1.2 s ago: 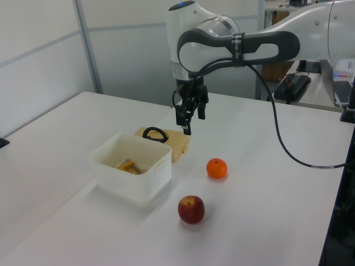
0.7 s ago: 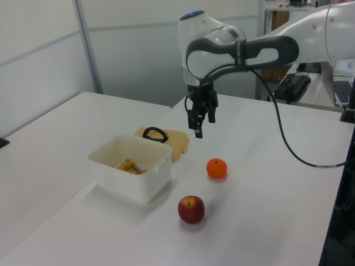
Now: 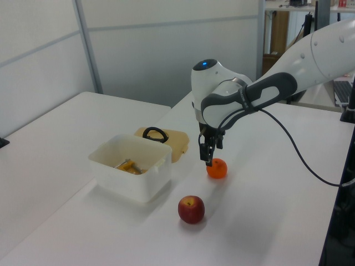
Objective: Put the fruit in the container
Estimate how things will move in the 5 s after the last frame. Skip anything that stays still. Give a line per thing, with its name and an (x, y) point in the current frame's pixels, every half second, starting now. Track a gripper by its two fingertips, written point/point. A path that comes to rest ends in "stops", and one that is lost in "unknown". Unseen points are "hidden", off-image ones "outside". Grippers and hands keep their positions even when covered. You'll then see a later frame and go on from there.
orange: (217, 168) (217, 168) (218, 168) (202, 141) (161, 141) (146, 172) stops
red apple: (191, 209) (191, 209) (191, 209) (191, 209) (191, 209) (191, 209) (191, 209) (191, 209) (192, 209) (190, 203) (172, 173)
gripper: (219, 149)/(209, 165) (222, 155)/(212, 172) (221, 163)/(214, 177) (207, 139)/(195, 150) (169, 139)/(153, 145) (155, 154)/(135, 162) (165, 146)/(144, 156) (191, 164)/(175, 180) (198, 196)/(185, 217) (200, 199)/(189, 220) (178, 161)/(162, 176)

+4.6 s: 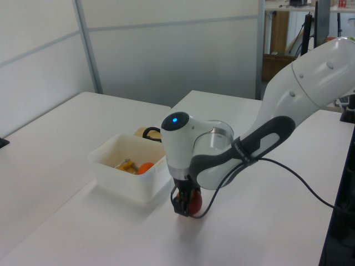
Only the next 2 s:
red apple: (189, 202) (168, 165) (152, 152) (148, 161) hidden
gripper: (197, 196)/(186, 215) (174, 151)/(156, 164) (158, 148)/(138, 157) (156, 146)/(134, 155) (184, 140)/(165, 152)

